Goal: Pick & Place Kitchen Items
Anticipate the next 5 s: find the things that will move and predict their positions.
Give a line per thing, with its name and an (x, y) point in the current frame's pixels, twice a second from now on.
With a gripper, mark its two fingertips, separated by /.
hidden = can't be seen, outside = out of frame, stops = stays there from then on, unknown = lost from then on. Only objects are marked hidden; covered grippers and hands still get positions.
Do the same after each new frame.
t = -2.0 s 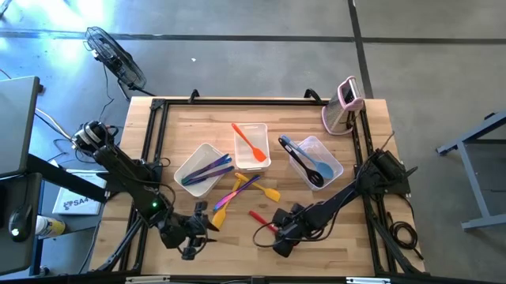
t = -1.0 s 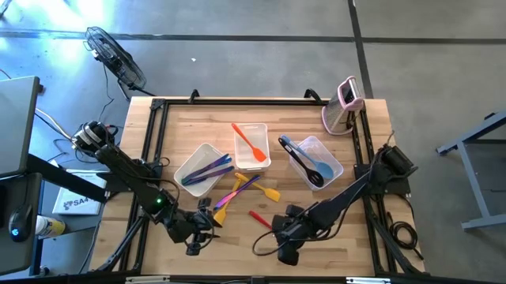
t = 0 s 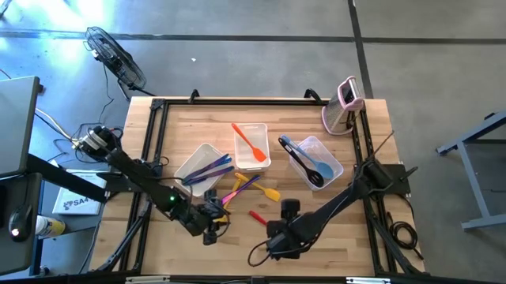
robot's left gripper: (231, 216)/(231, 224) (236, 221)/(236, 230) (236, 224)/(236, 233) (235, 228)/(234, 237) (235, 229)/(235, 237) (236, 229)/(235, 237) (241, 226)/(240, 235) (244, 222)/(244, 231) (248, 218)/(248, 226) (252, 219)/(252, 231) (258, 210)/(255, 222)
robot's right gripper: (285, 232)/(285, 220) (281, 246)/(282, 234) (281, 242)/(282, 230) (286, 241)/(290, 231) (288, 239)/(289, 236) (287, 238)/(288, 235) (291, 235)/(291, 235) stops

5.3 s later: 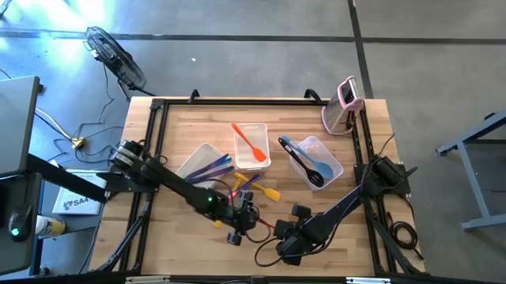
red spoon: (273, 226) (273, 227) (273, 227) (273, 227) (272, 227) (273, 225) (275, 210) (268, 186) (256, 171) (244, 157) (240, 154)
robot's left gripper: (258, 216)/(255, 227) (262, 219)/(259, 230) (265, 219)/(261, 230) (267, 219)/(264, 228) (266, 226)/(265, 227) (265, 225)/(264, 226) (280, 220)/(280, 222) (268, 166)/(269, 167) (239, 139)/(239, 141) (230, 147)/(230, 148) (229, 146)/(228, 147)
robot's right gripper: (289, 234)/(289, 234) (288, 234)/(288, 234) (288, 234)/(288, 234) (288, 234)/(288, 234) (286, 234)/(286, 234) (283, 239)/(284, 231) (292, 226)/(295, 215) (326, 222)/(328, 215) (329, 215)/(329, 213) (328, 222)/(328, 220) (317, 220)/(318, 218)

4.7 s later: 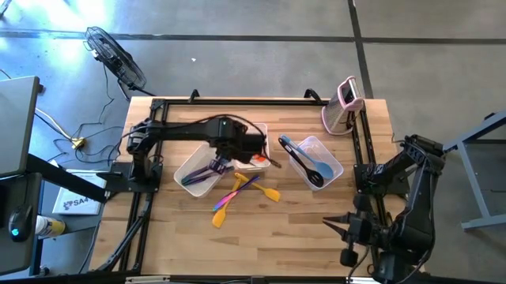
robot's left gripper: (230, 149)/(229, 150) (229, 147)/(229, 148) (235, 149)/(233, 152) (238, 142)/(237, 147) (238, 129)/(235, 139) (241, 168)/(239, 180) (245, 187)/(245, 199) (246, 186)/(247, 197) (244, 182)/(247, 192) stops

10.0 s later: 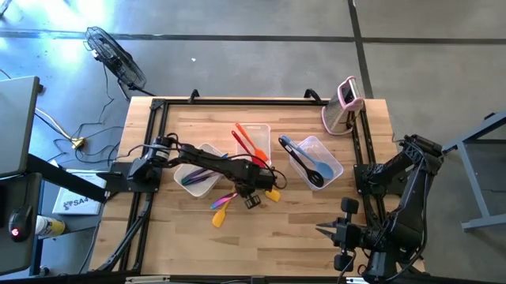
iridescent knife: (236, 193) (233, 196) (232, 198) hidden (216, 165) (207, 162) (203, 166) (203, 170) (205, 175) (206, 179) (206, 180)
robot's left gripper: (240, 191)/(241, 192) (241, 192)/(242, 193) (246, 193)/(247, 194) (247, 180)/(248, 182) (225, 157)/(226, 159) (218, 154)/(218, 155) (213, 159)/(213, 160) (210, 166)/(210, 167) (208, 165)/(211, 172) (220, 167)/(223, 177) (227, 204)/(228, 216)
robot's right gripper: (317, 227)/(317, 225) (317, 228)/(317, 226) (317, 228)/(317, 226) (319, 232)/(320, 230) (319, 240)/(319, 238) (315, 241)/(316, 239) (308, 232)/(308, 230) (308, 232)/(308, 230) (308, 232)/(308, 230) (308, 232)/(308, 230) (304, 225)/(304, 223)

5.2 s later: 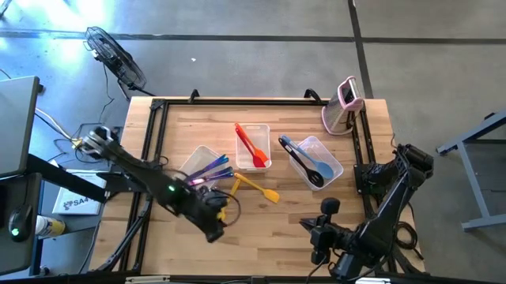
yellow spatula: (226, 204) (226, 204) (226, 204) (226, 204) (226, 204) (228, 205) (236, 207) (248, 215) (270, 230) (280, 234) (281, 234)
robot's left gripper: (223, 212)/(227, 225) (213, 218)/(224, 227) (215, 212)/(225, 221) (217, 215)/(226, 225) (213, 216)/(222, 225) (215, 218)/(215, 219) (218, 216)/(218, 216) (236, 217)/(236, 218) (256, 230)/(256, 231) (272, 231)/(272, 232) (273, 230)/(273, 231)
robot's right gripper: (301, 221)/(301, 219) (299, 218)/(299, 216) (299, 220)/(299, 218) (299, 223)/(300, 221) (300, 224)/(300, 222) (300, 224)/(300, 222) (300, 224)/(300, 222) (300, 225)/(300, 224) (294, 228)/(295, 221) (284, 241)/(286, 220) (278, 247)/(278, 228)

